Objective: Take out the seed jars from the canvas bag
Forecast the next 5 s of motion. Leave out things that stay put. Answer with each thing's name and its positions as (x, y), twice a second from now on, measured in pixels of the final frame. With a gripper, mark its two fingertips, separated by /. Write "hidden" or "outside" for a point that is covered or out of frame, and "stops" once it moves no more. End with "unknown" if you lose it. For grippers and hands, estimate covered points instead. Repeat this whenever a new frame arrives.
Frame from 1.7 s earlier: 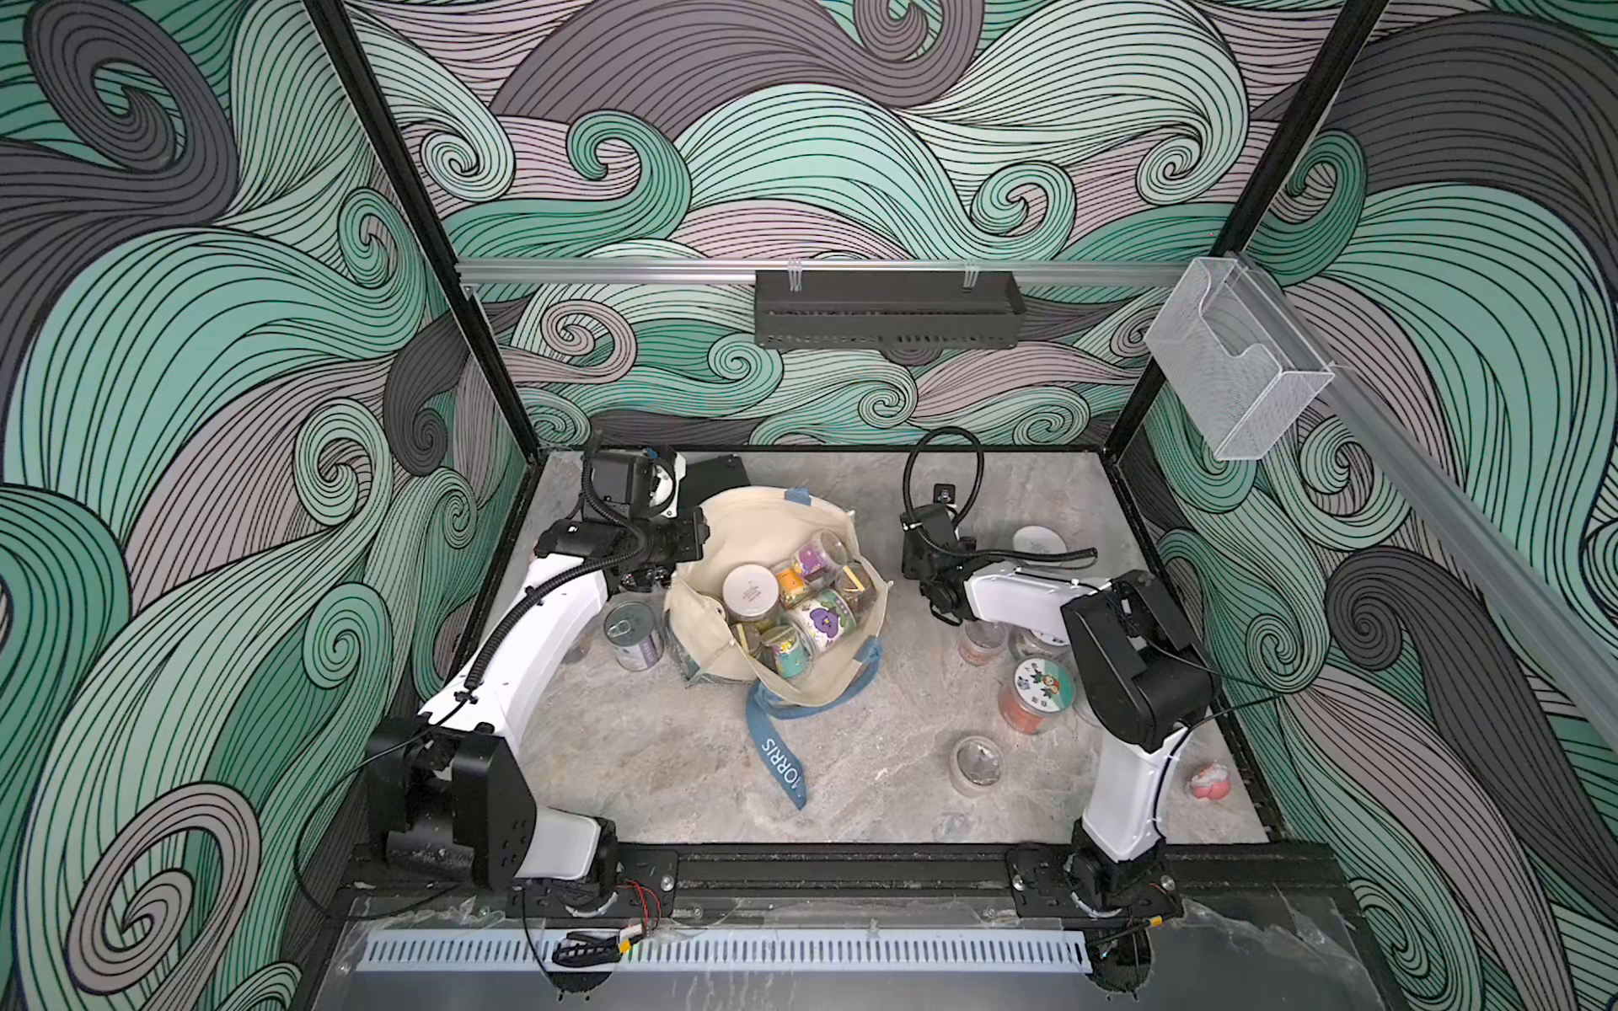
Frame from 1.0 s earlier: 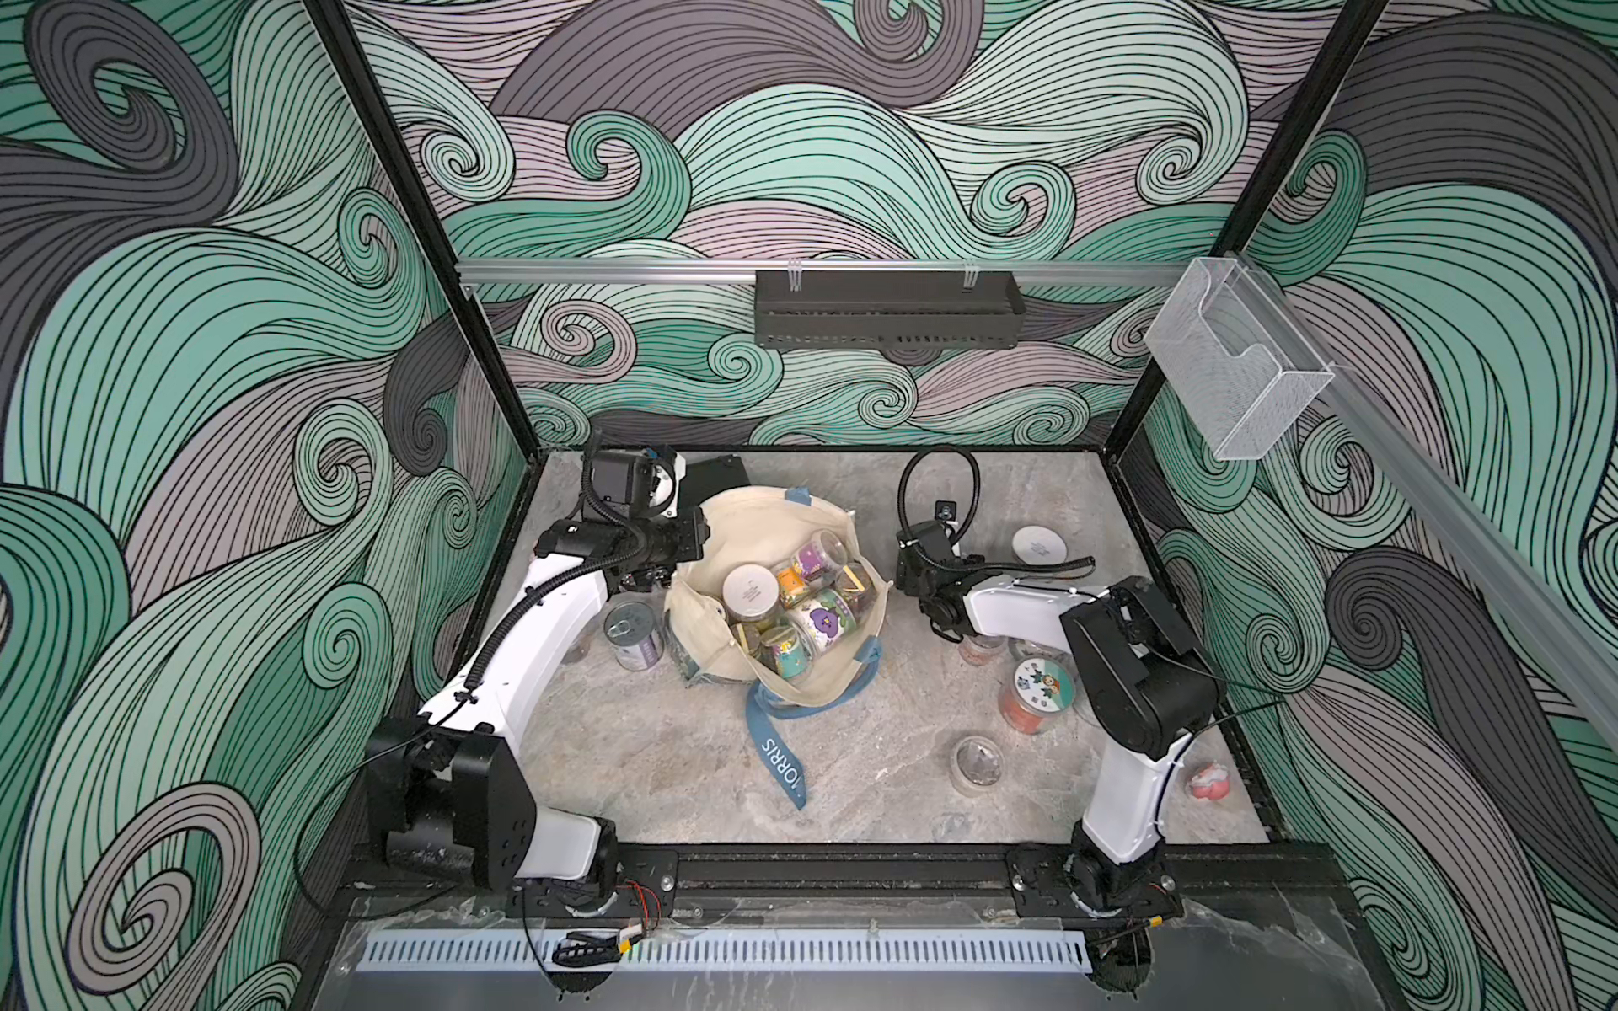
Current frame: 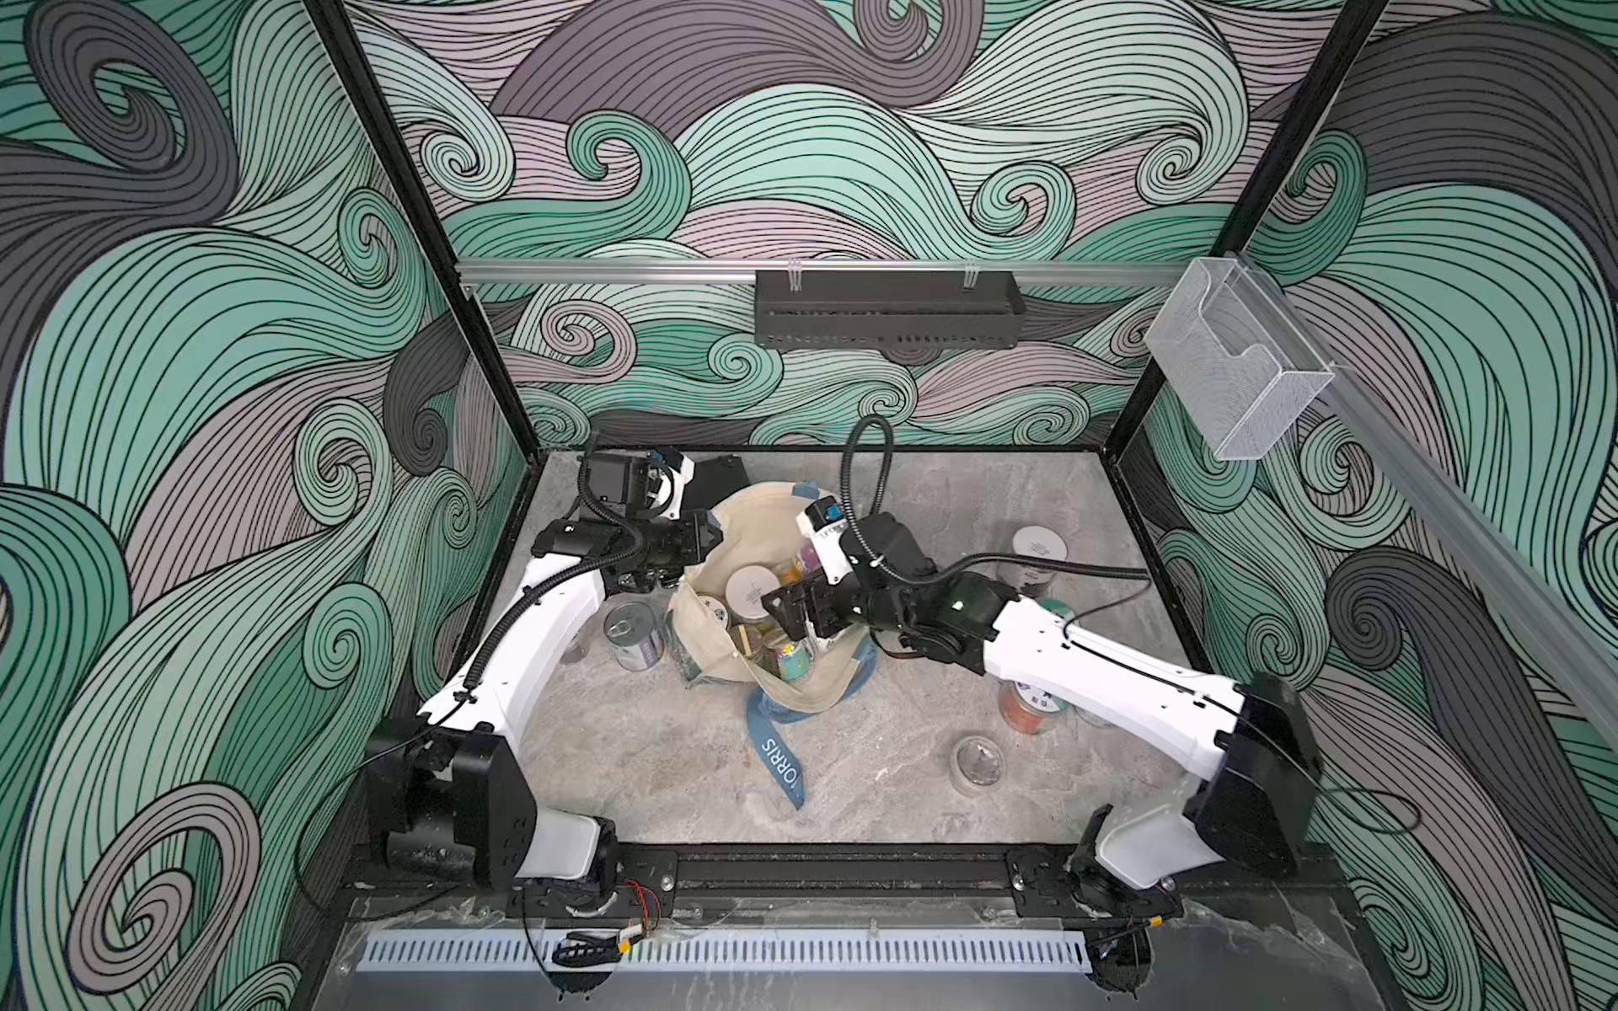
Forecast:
yellow-green seed jar with white lid: (751, 596) (752, 598) hidden hidden hidden (809, 546) (855, 540) (911, 533) (949, 530) stops
robot's right gripper: (767, 599)/(821, 573) (742, 598)/(799, 576) (730, 597)/(788, 579) (739, 596)/(798, 583) (751, 593)/(800, 583) (774, 554)/(826, 545) (904, 496)/(956, 502) (944, 502)/(994, 515) (936, 508)/(984, 514) (938, 513)/(996, 518) (881, 541)/(932, 533)

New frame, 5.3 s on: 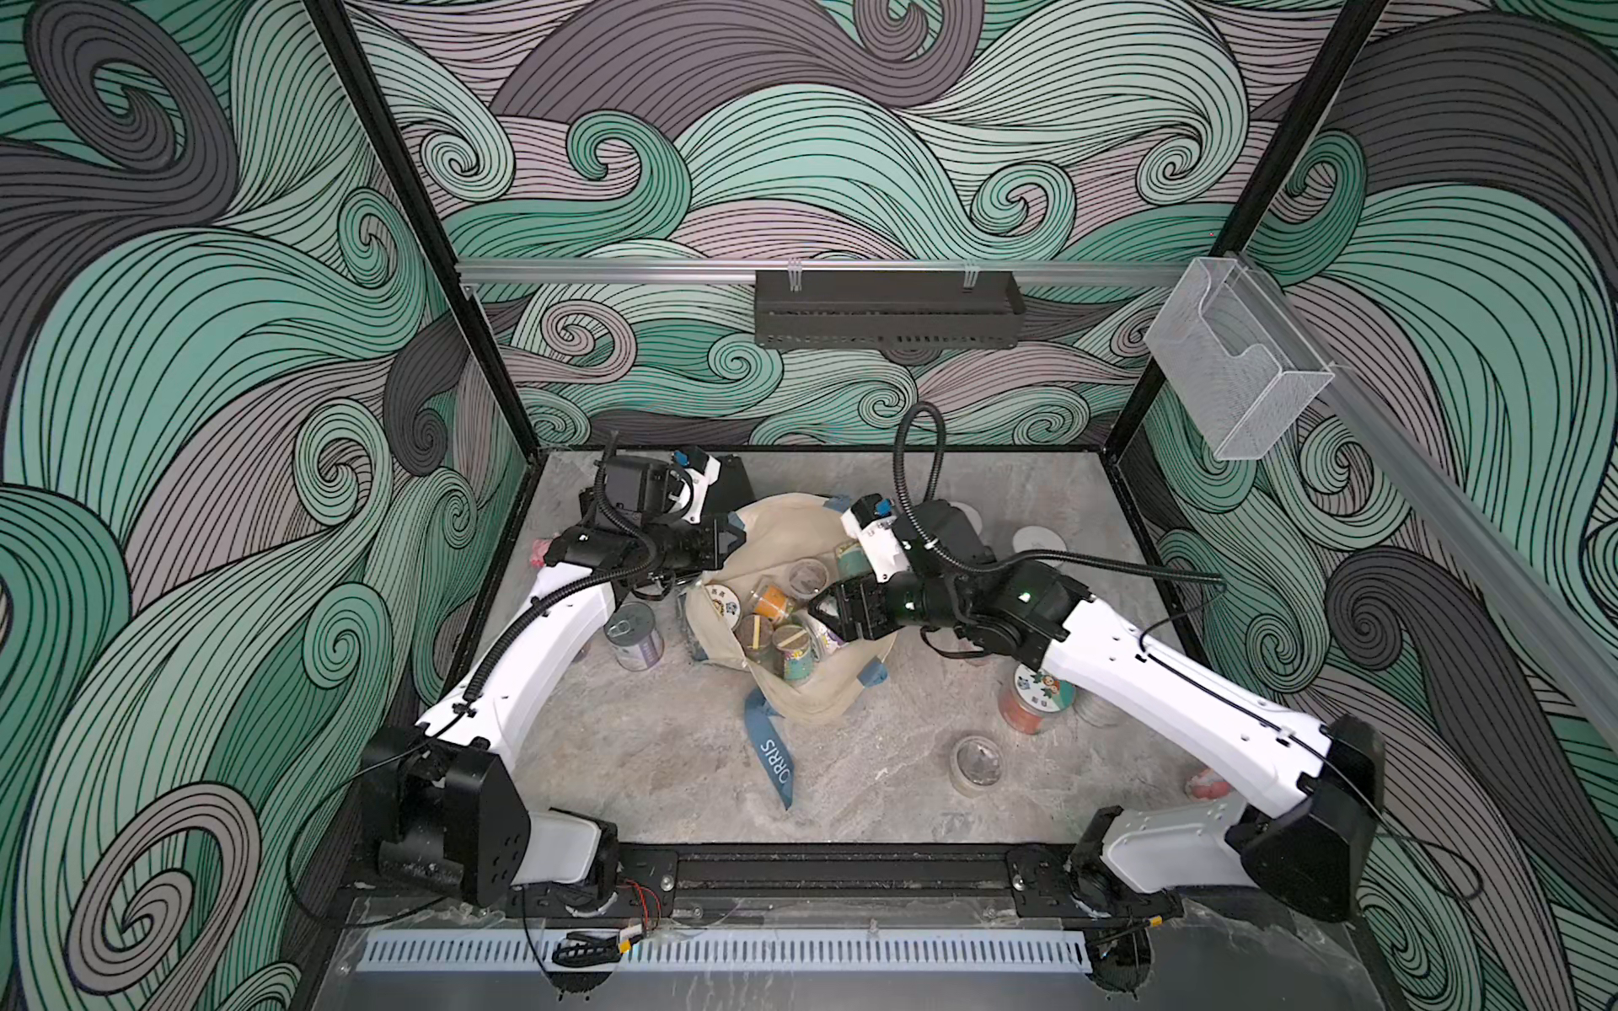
small clear jar with dark seeds: (809, 579) hidden hidden hidden hidden hidden hidden hidden hidden (812, 584) (872, 614)
robot's right gripper: (813, 605)/(855, 590) (777, 596)/(828, 575) (790, 579)/(839, 559) (785, 586)/(833, 566) (784, 585)/(827, 567) (790, 578)/(828, 563) (807, 583)/(847, 570) (784, 579)/(822, 569) (765, 585)/(802, 572) (786, 569)/(825, 553) (884, 626)/(927, 610)

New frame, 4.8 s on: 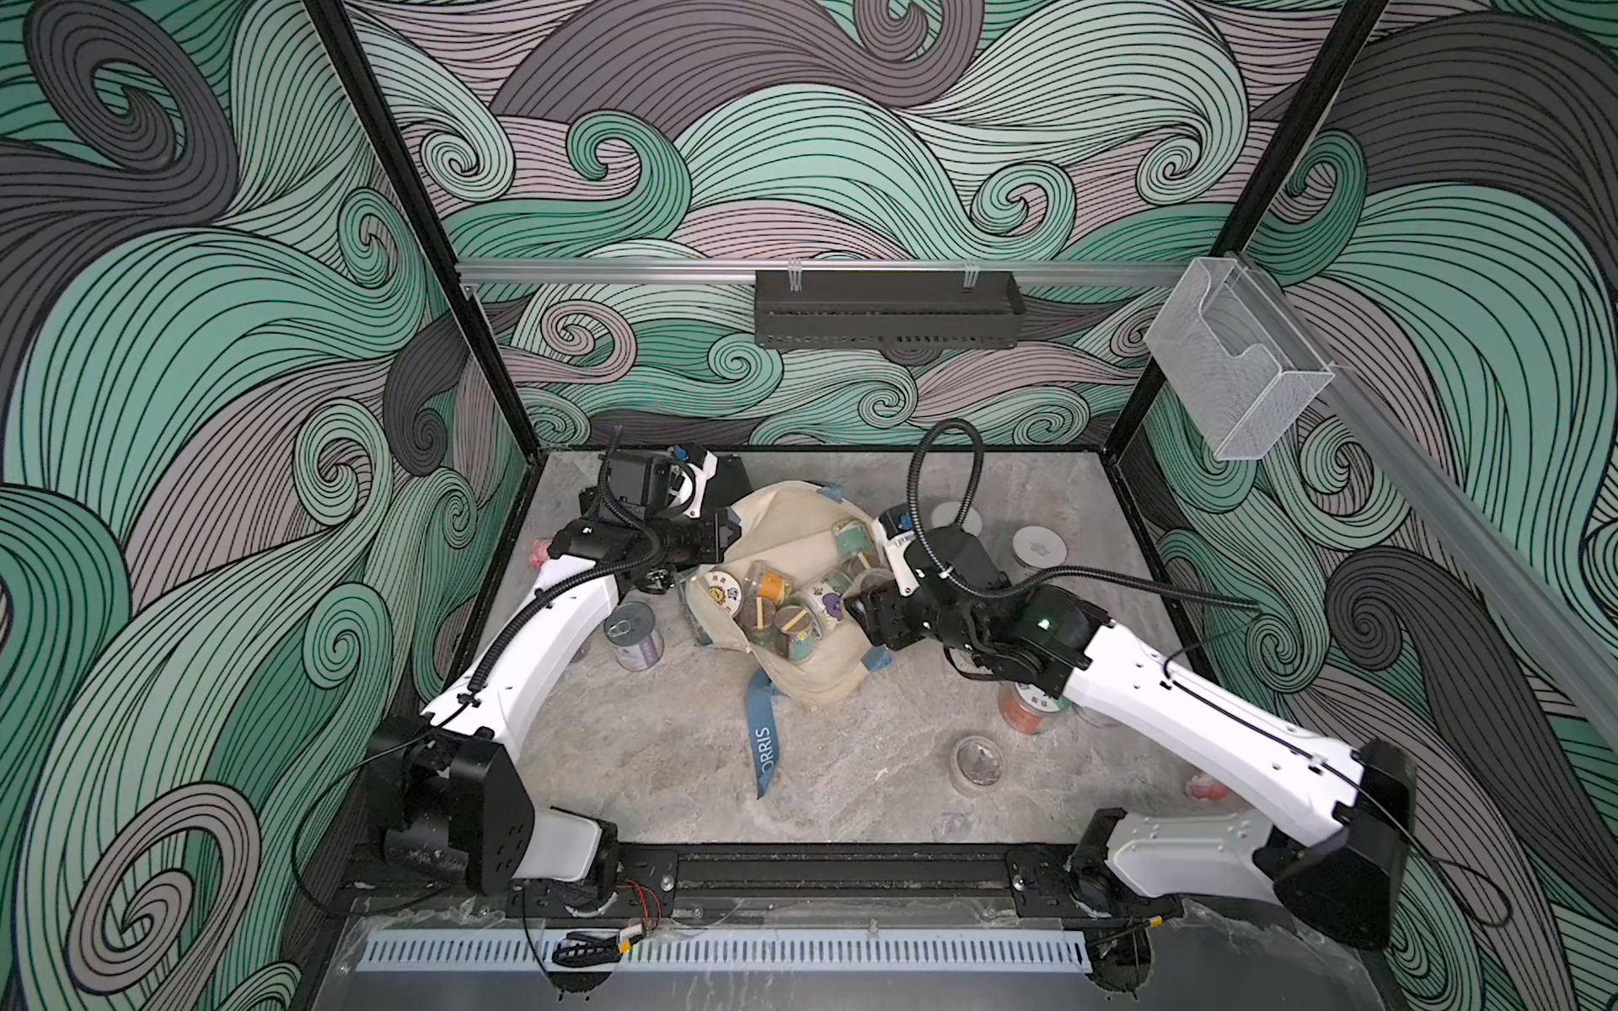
small clear jar with dark seeds: (872, 614) hidden hidden hidden (935, 667) (937, 667) hidden hidden hidden (938, 667) (938, 667)
robot's right gripper: (852, 602)/(895, 584) (901, 637)/(945, 624) (925, 622)/(970, 614) (929, 642)/(974, 638) (917, 663)/(970, 658) (928, 624)/(987, 621) (837, 633)/(882, 617) (793, 626)/(831, 614) (818, 601)/(867, 588) (792, 617)/(834, 607) (780, 620)/(818, 610)

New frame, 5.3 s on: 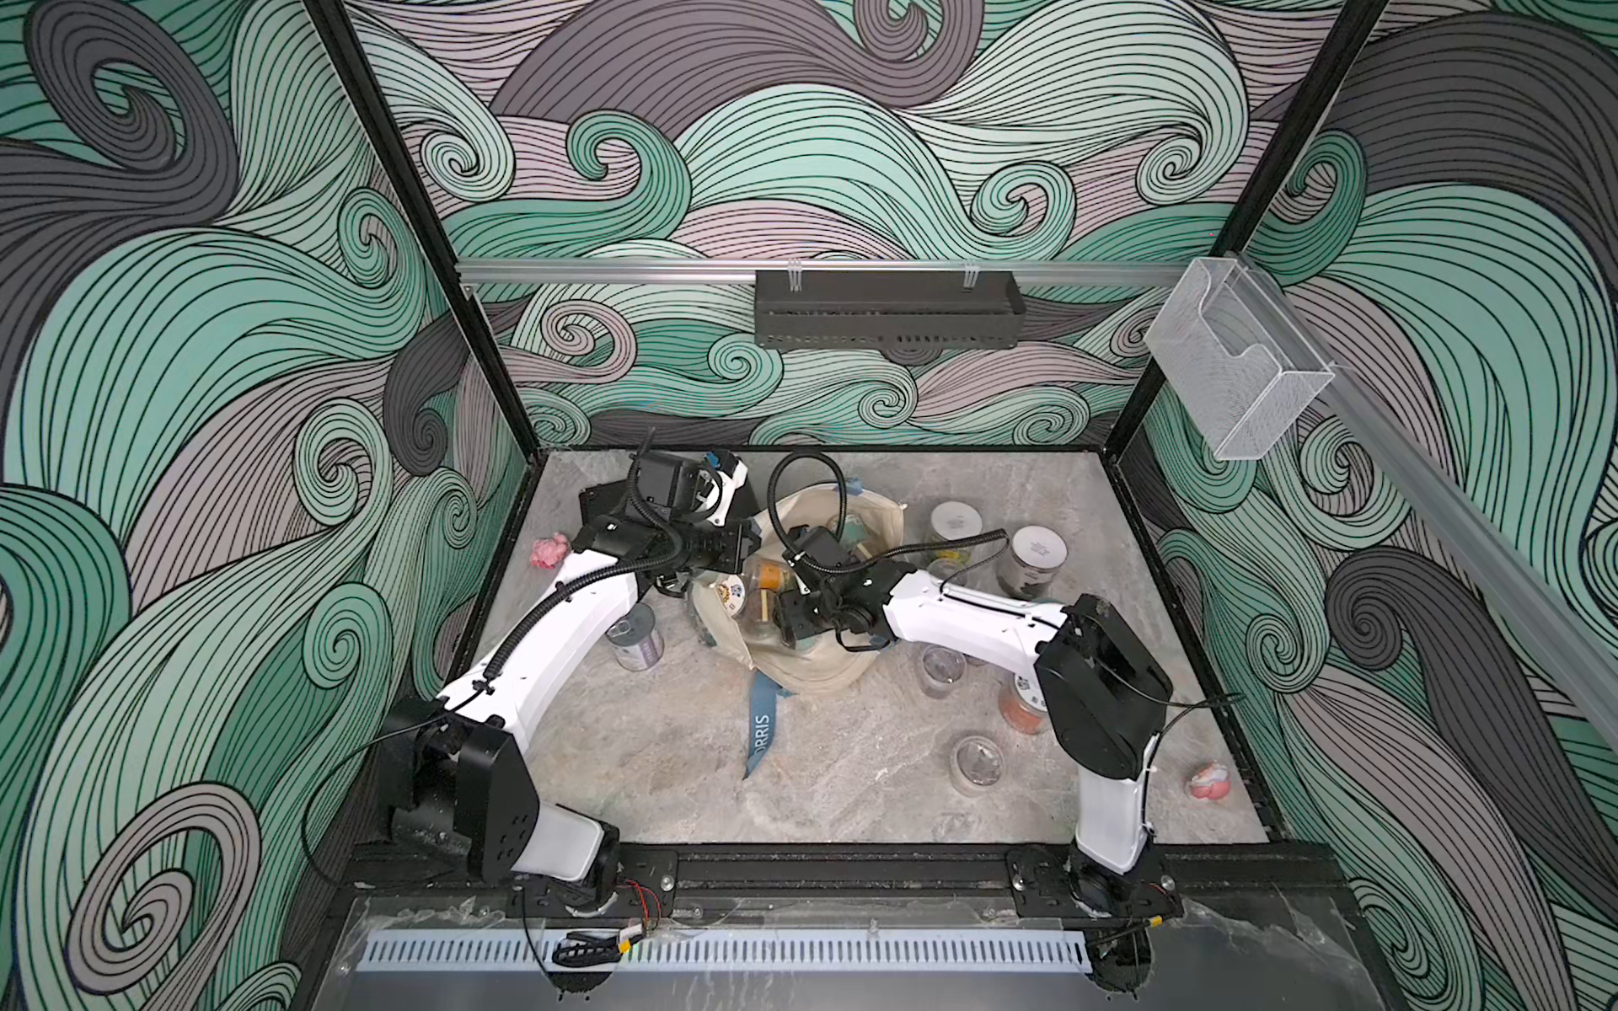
clear seed jar with teal label: hidden hidden hidden hidden (829, 564) (826, 541) (821, 508) (817, 501) (808, 513) (804, 513) hidden
robot's left gripper: (754, 543)/(758, 544) (754, 544)/(758, 544) (754, 544)/(758, 544) (754, 543)/(758, 544) (718, 523)/(773, 532) (736, 524)/(791, 539) (760, 527)/(810, 541) (787, 516)/(828, 525) (786, 507)/(820, 509) (791, 508)/(817, 509) (741, 522)/(773, 517)
robot's right gripper: (778, 616)/(815, 606) (778, 623)/(812, 612) (779, 629)/(817, 615) (785, 625)/(816, 615) (813, 571)/(841, 573) (830, 539)/(842, 557) (836, 499)/(831, 523) (836, 493)/(828, 518) (825, 503)/(817, 527) (823, 503)/(815, 530) (836, 507)/(834, 548)

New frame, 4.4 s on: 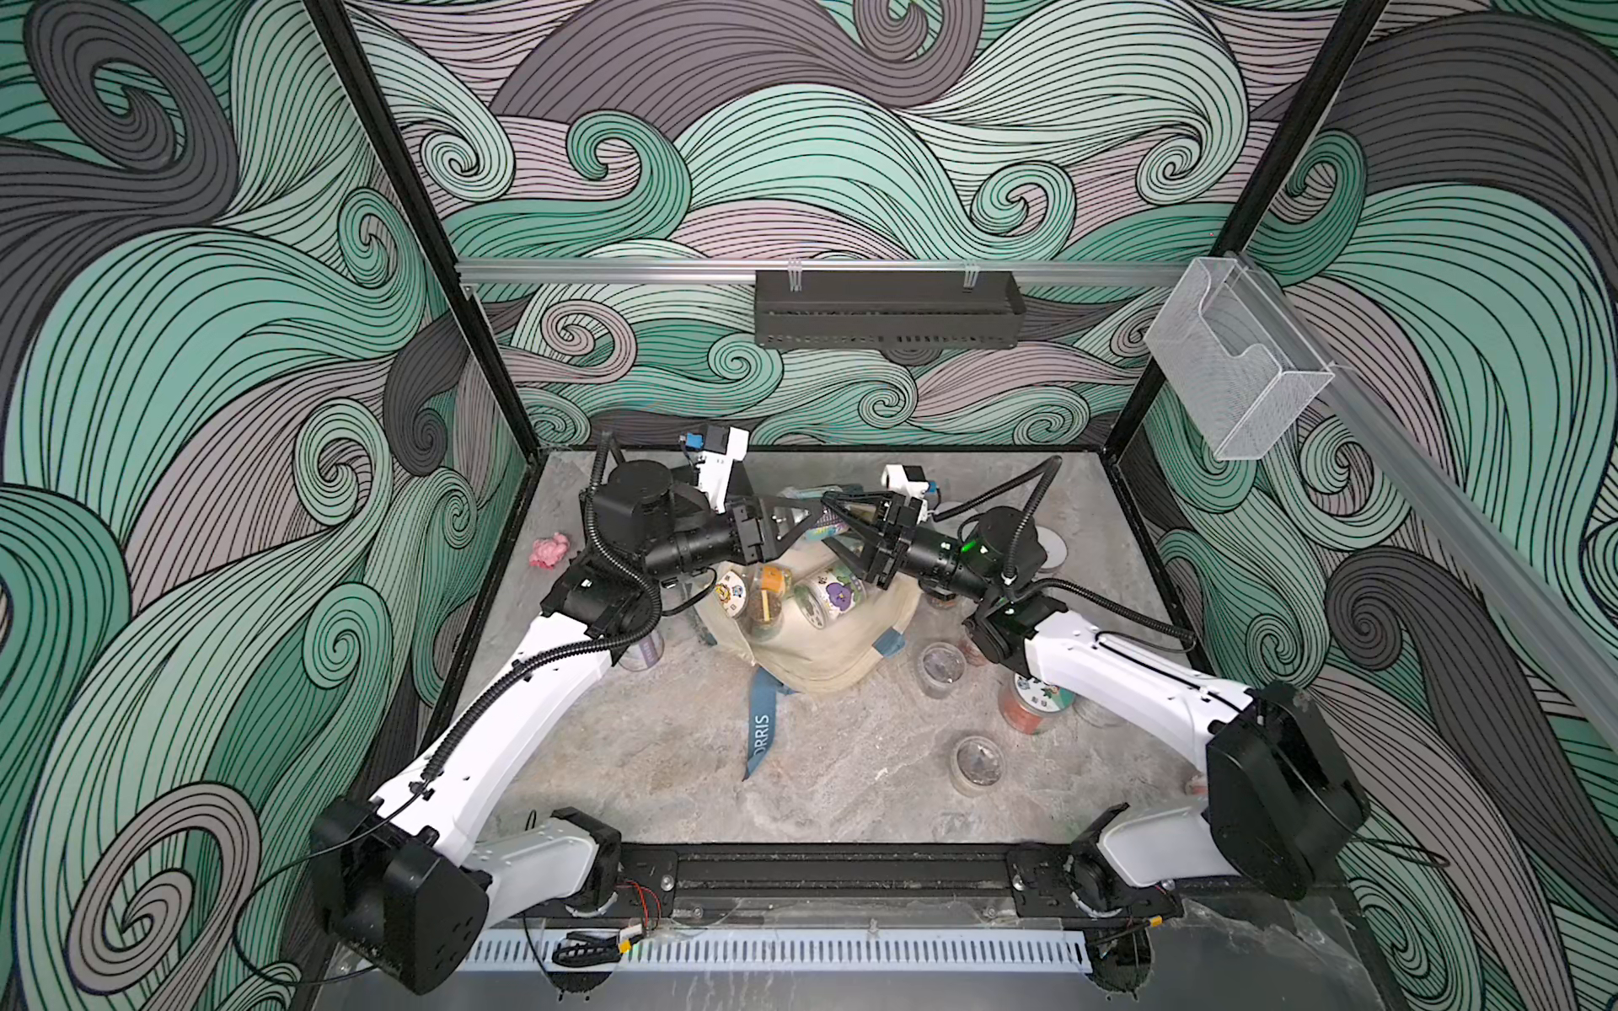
clear seed jar with teal label: (804, 513) hidden hidden hidden hidden (589, 691) stops
robot's left gripper: (792, 508)/(817, 509) (763, 516)/(792, 513) (641, 550)/(679, 530) (584, 640)/(624, 606) (569, 699)/(605, 658) (565, 712)/(598, 674) (553, 713)/(601, 657) (572, 596)/(637, 554) (688, 558)/(743, 555) stops
robot's right gripper: (823, 504)/(815, 528) (826, 505)/(820, 546) (859, 533)/(876, 564) (880, 555)/(907, 577) (898, 557)/(926, 576) (898, 562)/(927, 582) (895, 572)/(925, 592) (854, 592)/(892, 599) (800, 626)/(848, 617) (747, 626)/(788, 609) (745, 624)/(784, 608)

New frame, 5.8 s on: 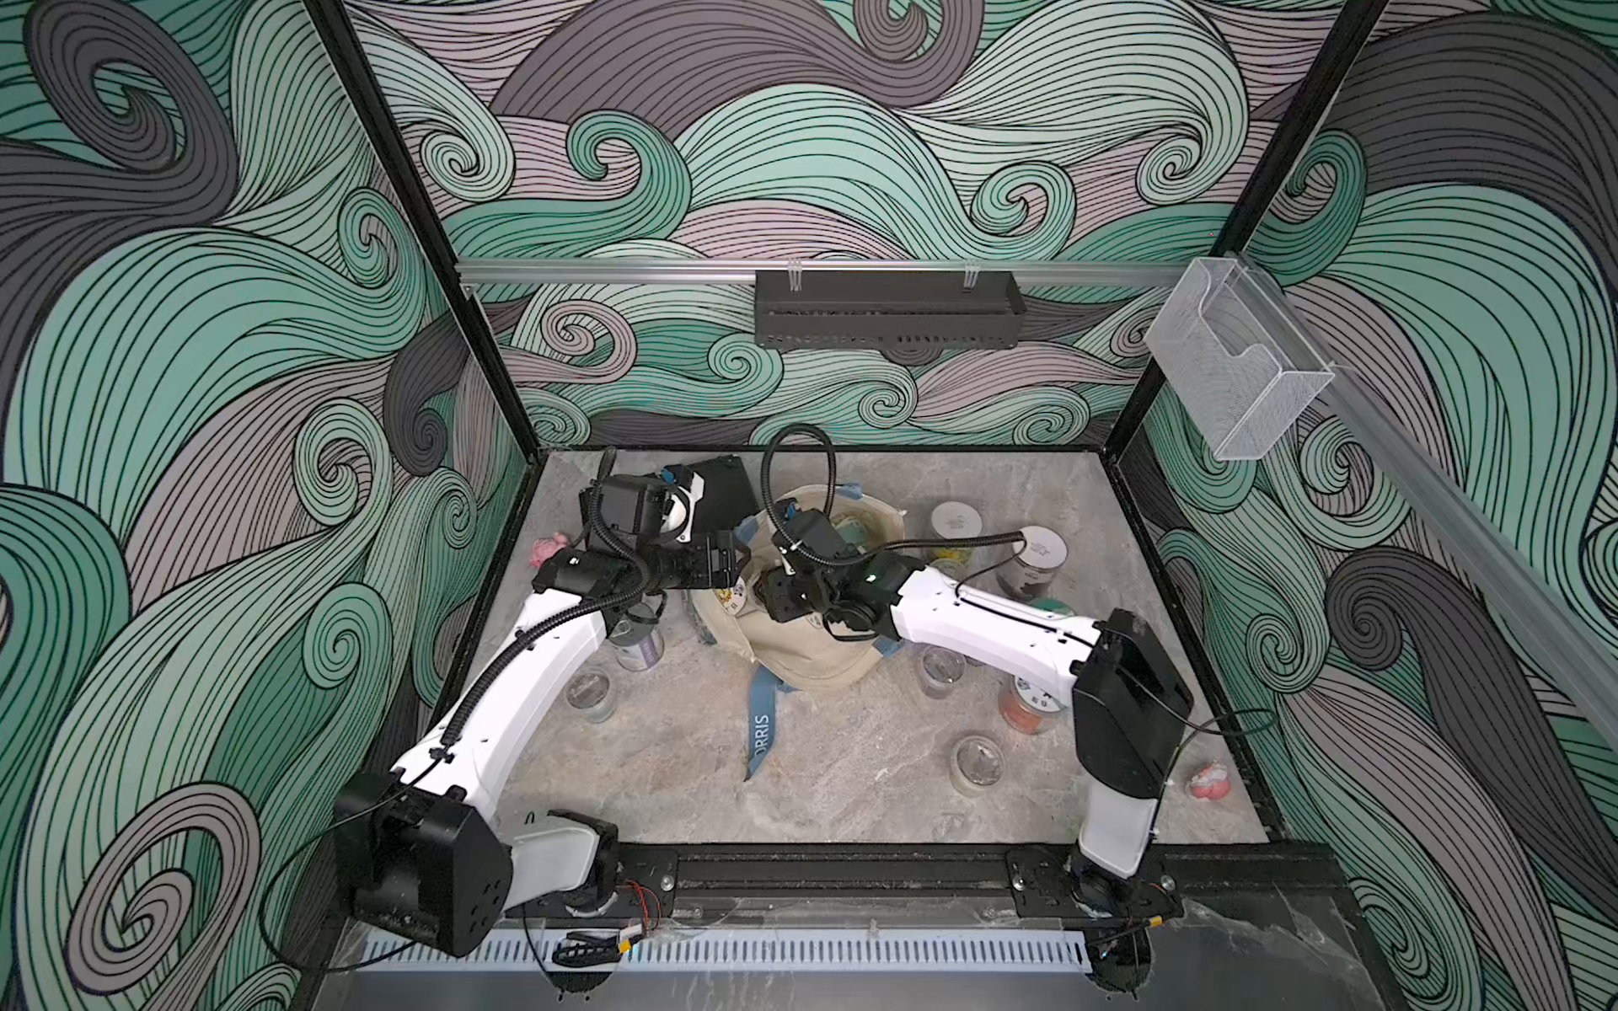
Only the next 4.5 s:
clear seed jar with multicoloured label: hidden hidden hidden (821, 484) (812, 494) (807, 498) (781, 533) (720, 623) hidden hidden
robot's left gripper: (697, 555)/(748, 554) (702, 540)/(758, 541) (752, 511)/(786, 504) (788, 508)/(811, 497) (799, 501)/(816, 490) (804, 499)/(815, 489) (788, 520)/(804, 511) (698, 633)/(731, 624) (650, 698)/(694, 678) (638, 714)/(682, 689)
robot's right gripper: (763, 587)/(792, 578) (820, 546)/(843, 553) (837, 492)/(839, 512) (838, 475)/(831, 498) (826, 483)/(818, 507) (824, 485)/(815, 508) (836, 493)/(835, 534) (871, 523)/(888, 554) (881, 532)/(900, 561) (892, 534)/(910, 563)

